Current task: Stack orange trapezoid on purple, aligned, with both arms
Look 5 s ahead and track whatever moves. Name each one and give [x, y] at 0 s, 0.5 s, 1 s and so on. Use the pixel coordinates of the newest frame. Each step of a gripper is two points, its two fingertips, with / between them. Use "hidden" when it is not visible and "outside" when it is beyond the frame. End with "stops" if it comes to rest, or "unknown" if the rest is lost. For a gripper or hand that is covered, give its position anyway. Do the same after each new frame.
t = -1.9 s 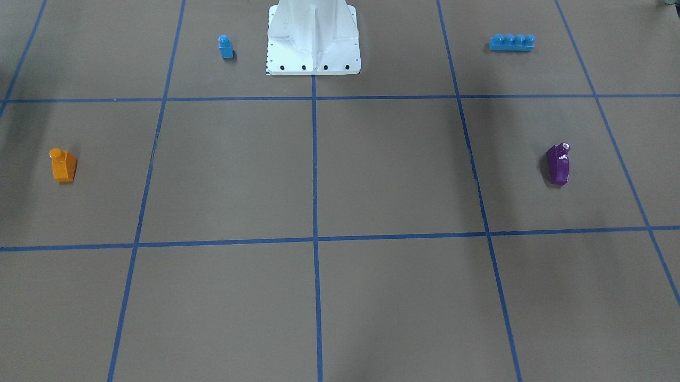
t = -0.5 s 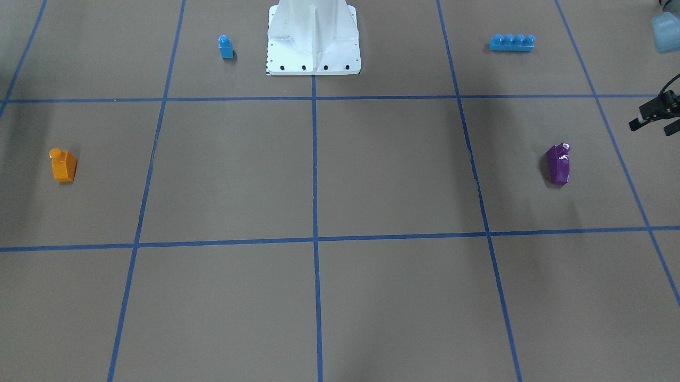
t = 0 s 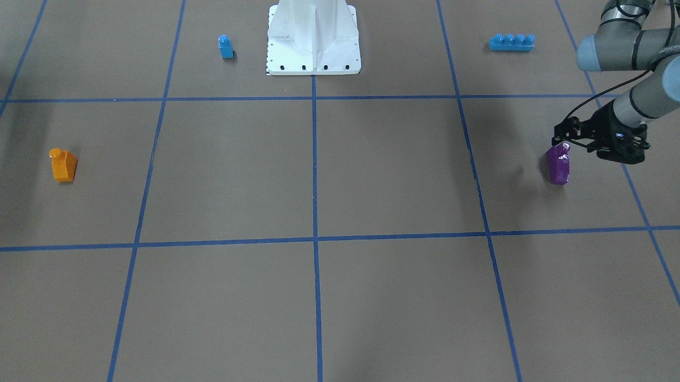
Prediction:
purple trapezoid block: [559, 164] [559, 165] [530, 165] [452, 162] [374, 159] [329, 161] [317, 163] stops
robot's left gripper: [589, 149]/[556, 143] [579, 153]/[547, 148] [554, 154]/[541, 152] [501, 147]/[487, 146] [372, 135]/[360, 137] [326, 144]/[313, 147] [318, 147]/[305, 149] [319, 150]/[306, 152] [318, 149]/[305, 151] [322, 147]/[300, 149] [320, 137]/[284, 138]

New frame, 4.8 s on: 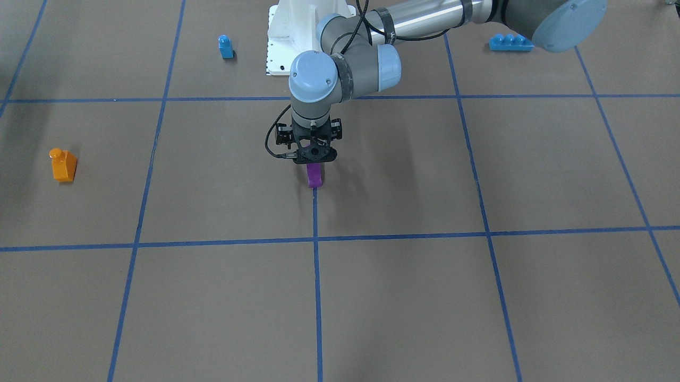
orange trapezoid block: [63, 166] [63, 166] [63, 166] [63, 166] [63, 166] [63, 166] [67, 163] [87, 161] [166, 159] [239, 147] [299, 139]
robot's left gripper: [325, 143]/[291, 145] [318, 128]/[280, 130] [335, 120]/[297, 123] [337, 120]/[300, 123] [338, 121]/[301, 124] [338, 120]/[301, 124] [338, 121]/[301, 124] [346, 120]/[309, 123] [400, 120]/[364, 119] [440, 120]/[405, 119] [447, 120]/[411, 119]
robot's right gripper: outside outside [25, 155]/outside [62, 158]/[25, 164] [77, 157]/[40, 164] [81, 161]/[47, 167] [77, 163]/[61, 166] [91, 158]/[76, 161] [198, 157]/[183, 159] [287, 139]/[273, 141] [310, 140]/[296, 142]

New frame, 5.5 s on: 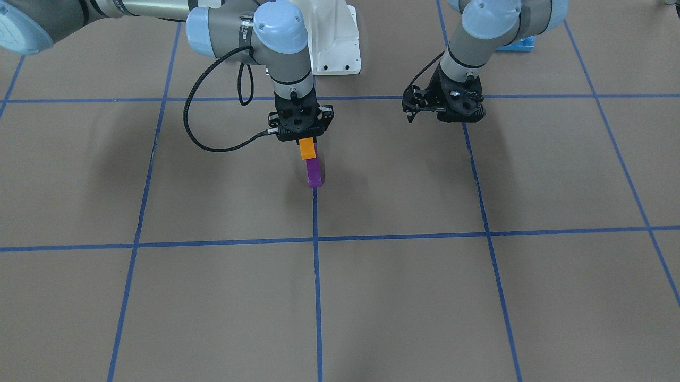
robot's left gripper: [446, 120]/[411, 119] [446, 119]/[411, 119] [446, 119]/[410, 119] [446, 119]/[410, 119] [445, 119]/[410, 119] [445, 119]/[409, 118] [444, 118]/[408, 117] [443, 116]/[408, 115] [446, 116]/[410, 115] [495, 124]/[458, 120] [611, 135]/[570, 126]
robot's right gripper: [314, 143]/[301, 145] [314, 145]/[300, 148] [316, 148]/[302, 150] [316, 149]/[303, 152] [318, 153]/[304, 155] [317, 154]/[304, 156] [316, 155]/[303, 157] [324, 153]/[299, 157] [321, 141]/[283, 147] [239, 141]/[197, 145] [80, 151]/[31, 158]

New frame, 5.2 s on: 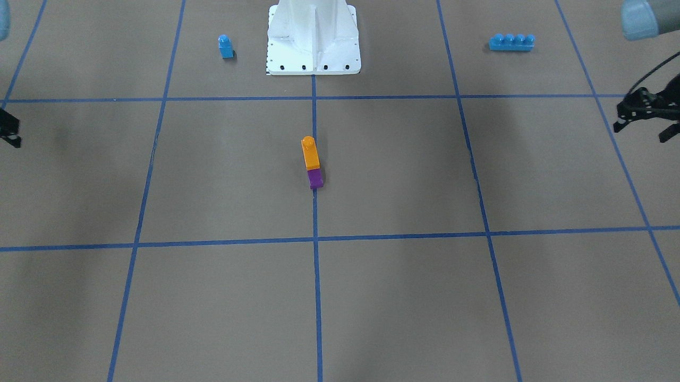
robot's left gripper: [658, 139]/[616, 130] outside/[675, 130] outside/[679, 126] stops
robot's right gripper: [18, 144]/outside outside outside outside stops

